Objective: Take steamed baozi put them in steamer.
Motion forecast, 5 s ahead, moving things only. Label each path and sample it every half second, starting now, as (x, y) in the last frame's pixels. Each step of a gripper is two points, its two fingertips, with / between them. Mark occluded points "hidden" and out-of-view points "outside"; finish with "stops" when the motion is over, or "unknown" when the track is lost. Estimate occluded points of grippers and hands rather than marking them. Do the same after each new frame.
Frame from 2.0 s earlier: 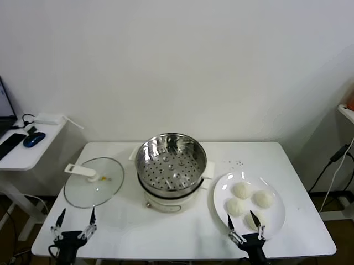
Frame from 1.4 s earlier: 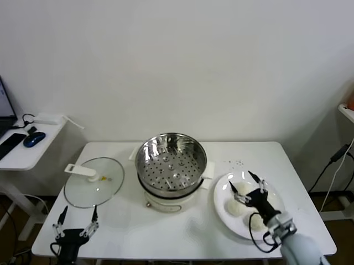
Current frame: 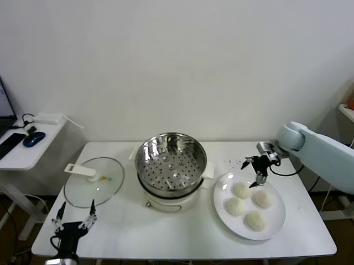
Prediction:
white baozi: (242, 190) (242, 190) (242, 190) (241, 190) (239, 183) (235, 166) (216, 150) (188, 134) (173, 140) (171, 149) (170, 151)
robot's right gripper: (242, 169)/(250, 188) (242, 179)/(250, 196) (240, 180)/(247, 198) (240, 181)/(246, 196) (239, 180)/(245, 194) (233, 161)/(241, 176) (212, 130)/(225, 142) (177, 125)/(193, 131) (165, 137)/(181, 141) (163, 146)/(179, 148) (160, 150)/(177, 152)

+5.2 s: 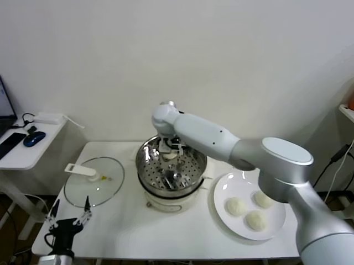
white baozi: (236, 206) (236, 206) (236, 206) (236, 206) (236, 206) (236, 206) (235, 205) (235, 204) (228, 179) (206, 157) (177, 153)
robot's right gripper: (159, 149)/(178, 151) (168, 136)/(189, 140) (207, 135)/(221, 153) (237, 168)/(245, 188) (240, 188)/(246, 209) (236, 195)/(241, 215) (234, 197)/(238, 213) (234, 194)/(238, 210) (228, 169)/(231, 185) (202, 144)/(206, 161) (171, 147)/(175, 162)

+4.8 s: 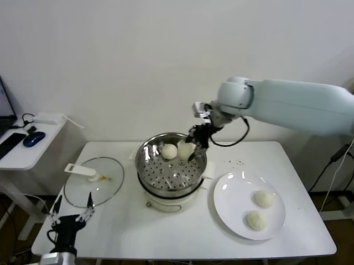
white baozi: (187, 151) (161, 157) (157, 161) (153, 166) (151, 169) stops
robot's right gripper: (183, 145)/(187, 160) (161, 150)/(163, 165) (153, 158)/(156, 172) (151, 160)/(153, 174) (152, 154)/(156, 173) (184, 140)/(190, 159) (228, 155)/(237, 175) (242, 180)/(252, 201) (250, 198)/(261, 218) (252, 205)/(263, 226) (251, 210)/(263, 230)

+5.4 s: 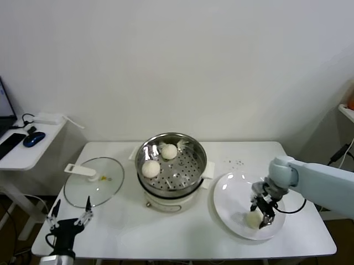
white baozi: (255, 219) (244, 199) (220, 164) (191, 155) (177, 170) (174, 181) stops
robot's left gripper: (60, 197)/(88, 193) (60, 194)/(88, 191) (60, 194)/(89, 191) (60, 194)/(89, 192) (60, 193)/(89, 191) (60, 194)/(89, 192) (61, 193)/(90, 192) (61, 193)/(90, 192) (61, 191)/(90, 190) (66, 189)/(94, 187) (68, 189)/(97, 188)
robot's right gripper: (252, 212)/(260, 226) (240, 192)/(250, 206) (212, 155)/(227, 165) (179, 152)/(196, 154) (166, 170)/(182, 169) (166, 178)/(182, 176) (164, 182)/(180, 180) (161, 182)/(184, 179) (166, 162)/(189, 163) (207, 144)/(224, 160) (252, 161)/(262, 182)

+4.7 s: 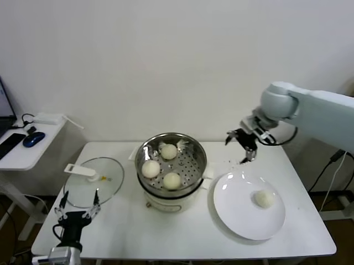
white baozi: (264, 199) (264, 199) (264, 199) (264, 199) (264, 197) (259, 186) (235, 155) (196, 140) (185, 150) (189, 159) (190, 162)
robot's right gripper: (229, 145)/(242, 164) (261, 171)/(270, 192) (270, 184)/(278, 204) (263, 187)/(270, 206) (262, 190)/(267, 205) (260, 182)/(264, 196) (235, 141)/(237, 155) (194, 129)/(197, 142) (186, 144)/(189, 157) (191, 153)/(194, 166) (190, 156)/(194, 169)

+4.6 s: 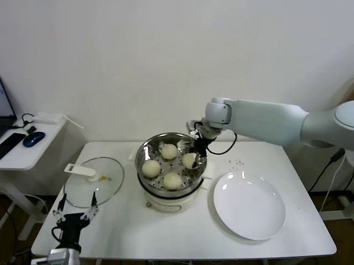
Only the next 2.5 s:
robot's right gripper: (191, 154)/(194, 167) (190, 155)/(194, 169) (189, 151)/(194, 169) (188, 139)/(192, 158) (193, 129)/(191, 150) (209, 124)/(198, 143)

